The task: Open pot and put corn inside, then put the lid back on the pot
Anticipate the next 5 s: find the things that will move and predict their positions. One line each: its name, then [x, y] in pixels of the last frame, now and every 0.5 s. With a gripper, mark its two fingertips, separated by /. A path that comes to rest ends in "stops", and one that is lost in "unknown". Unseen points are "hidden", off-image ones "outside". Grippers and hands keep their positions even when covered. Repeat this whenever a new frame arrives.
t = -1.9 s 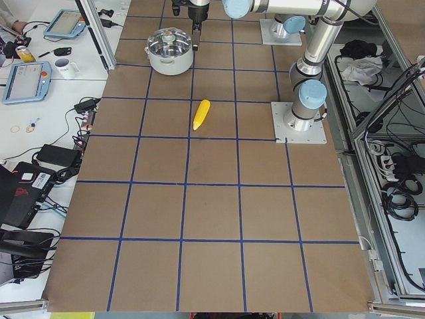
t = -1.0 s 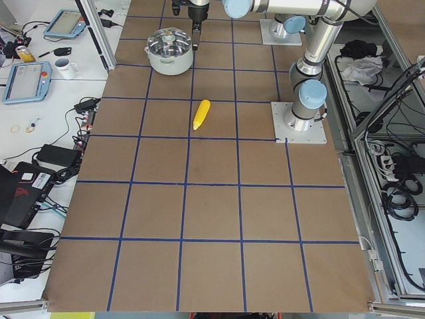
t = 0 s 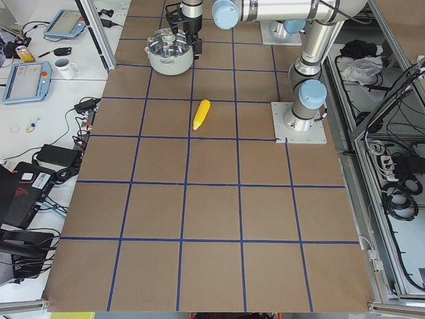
glass pot lid: [169, 42] [169, 42] [169, 42] [169, 42] [169, 42] [169, 42] [169, 42] [169, 42] [169, 42] [172, 31] [178, 11]
robot's left gripper: [196, 60]/[189, 47] [204, 78]/[190, 69] [202, 93]/[184, 89] [202, 102]/[185, 100] [207, 105]/[190, 103] [209, 107]/[192, 105] [209, 109]/[193, 107] [210, 110]/[194, 109] [210, 111]/[195, 110] [208, 114]/[199, 113] [204, 113]/[198, 113]
robot's right gripper: outside outside outside outside [170, 26]/[173, 17] [165, 36]/[168, 27] [165, 38]/[167, 30] [165, 40]/[167, 32] [166, 39]/[167, 34] [164, 32]/[165, 27] [175, 3]/outside

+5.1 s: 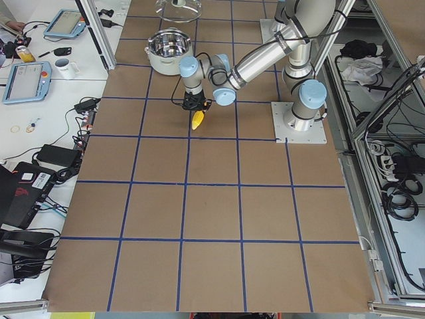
yellow corn cob: [199, 115] [183, 88] [168, 61] [158, 43] [159, 39] [161, 38] [165, 41] [169, 44] [171, 45] stops
robot's left gripper: [202, 113]/[196, 112] [187, 96]/[180, 96] [174, 61]/[168, 61] [160, 40]/[153, 39] [159, 33]/[153, 34] [165, 34]/[159, 34] [167, 33]/[162, 34] [173, 40]/[168, 41] [173, 43]/[168, 43] [175, 45]/[169, 45] [179, 44]/[167, 44]

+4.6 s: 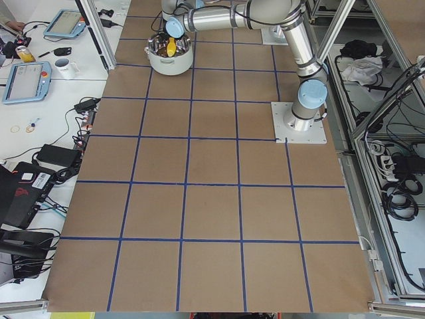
glass pot lid: hidden hidden hidden hidden hidden [174, 25] [172, 31] [170, 37] [168, 40] stops
robot's left gripper: [175, 45]/[170, 45] [179, 43]/[167, 43] [181, 29]/[168, 27] [179, 28]/[161, 22] [175, 37]/[160, 25] [170, 41]/[164, 25] [168, 41]/[167, 26] [172, 44]/[172, 30] [189, 49]/[189, 35] [193, 52]/[193, 40] [195, 47]/[194, 34]
robot's right gripper: outside outside outside outside outside [169, 24]/[171, 19] [166, 33]/[167, 28] [166, 35]/[166, 30] stops

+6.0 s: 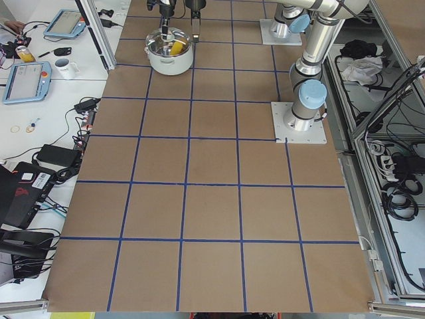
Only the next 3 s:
robot's right gripper: [165, 38]/[166, 33] [166, 38]/[167, 33] [166, 39]/[167, 34] [167, 40]/[168, 35] [167, 41]/[169, 35] [167, 38]/[169, 31] [175, 10]/[178, 2]

